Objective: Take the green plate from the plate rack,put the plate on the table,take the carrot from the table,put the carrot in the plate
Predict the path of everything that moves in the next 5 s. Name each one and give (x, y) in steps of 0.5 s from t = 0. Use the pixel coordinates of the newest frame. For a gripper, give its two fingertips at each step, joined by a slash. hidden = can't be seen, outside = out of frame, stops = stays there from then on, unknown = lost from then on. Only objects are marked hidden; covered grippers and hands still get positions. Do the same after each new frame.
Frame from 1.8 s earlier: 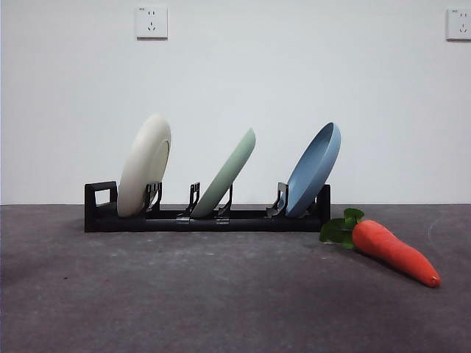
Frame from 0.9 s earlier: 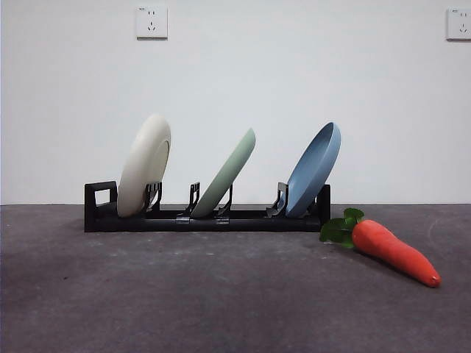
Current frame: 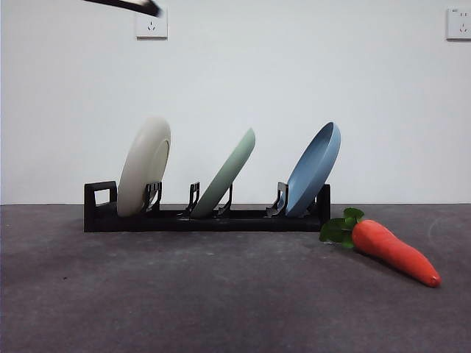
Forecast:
green plate: (224, 174) (224, 174) (224, 174) (224, 173) (223, 126) (217, 75) (185, 173) (207, 253) stops
left gripper: (158, 15)/(160, 12) (195, 94)/(221, 94) (231, 157)/(265, 158) (244, 156)/(249, 159) (240, 104)/(245, 107) (238, 47)/(243, 51) (208, 165)/(212, 175) (212, 252)/(219, 276) (230, 224)/(265, 246) outside outside
right gripper: outside outside outside outside outside outside outside (431, 13)/(437, 18) (403, 71)/(464, 111) (382, 164)/(426, 181) (365, 239)/(395, 236)

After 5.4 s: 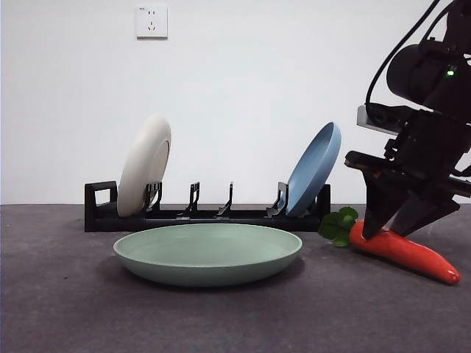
orange carrot with green leaves: (389, 246) (238, 158) (213, 233) (206, 241) stops
right gripper: (366, 238)/(392, 235) (228, 147)/(253, 155) (200, 226)/(231, 226) (219, 159)/(287, 184) (338, 38)/(387, 72) (425, 7)/(436, 21) (428, 10)/(432, 17) stops

